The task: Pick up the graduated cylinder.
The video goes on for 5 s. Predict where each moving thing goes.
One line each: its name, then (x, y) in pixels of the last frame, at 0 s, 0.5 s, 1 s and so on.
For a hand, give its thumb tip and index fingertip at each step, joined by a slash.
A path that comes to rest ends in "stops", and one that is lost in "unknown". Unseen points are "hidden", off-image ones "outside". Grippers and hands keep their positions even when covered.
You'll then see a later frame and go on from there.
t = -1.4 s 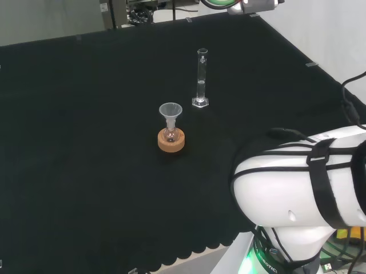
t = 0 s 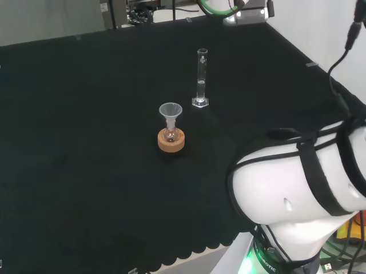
white and black robot hand: outside outside outside (207, 19)/(212, 5) (208, 27)/(212, 13) (208, 35)/(212, 20) (211, 43)/(214, 28) (215, 55)/(216, 37) (212, 66)/(211, 47) (207, 73)/(205, 55) (204, 77)/(202, 60)

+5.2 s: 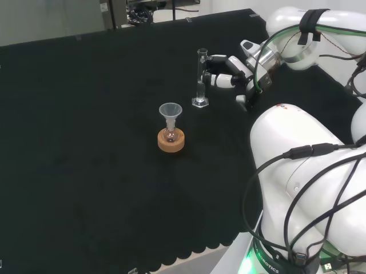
glass graduated cylinder: (201, 78) (201, 78) (201, 78) (201, 78) (201, 78) (201, 78) (201, 78) (201, 78) (203, 78) (206, 74) (209, 68)
white and black robot hand: (203, 78)/(202, 60) (201, 80)/(199, 62) (199, 82)/(197, 64) (197, 83)/(195, 66) (198, 83)/(195, 65) (198, 83)/(196, 64) (197, 83)/(195, 66) (197, 83)/(194, 70) (197, 82)/(195, 73) (199, 78)/(198, 71) (201, 73)/(201, 66)

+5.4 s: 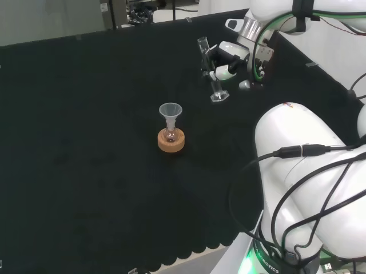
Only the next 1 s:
glass graduated cylinder: (212, 70) (213, 77) (221, 85)
white and black robot hand: (204, 75)/(202, 67) (205, 83)/(204, 75) (213, 91)/(211, 83)

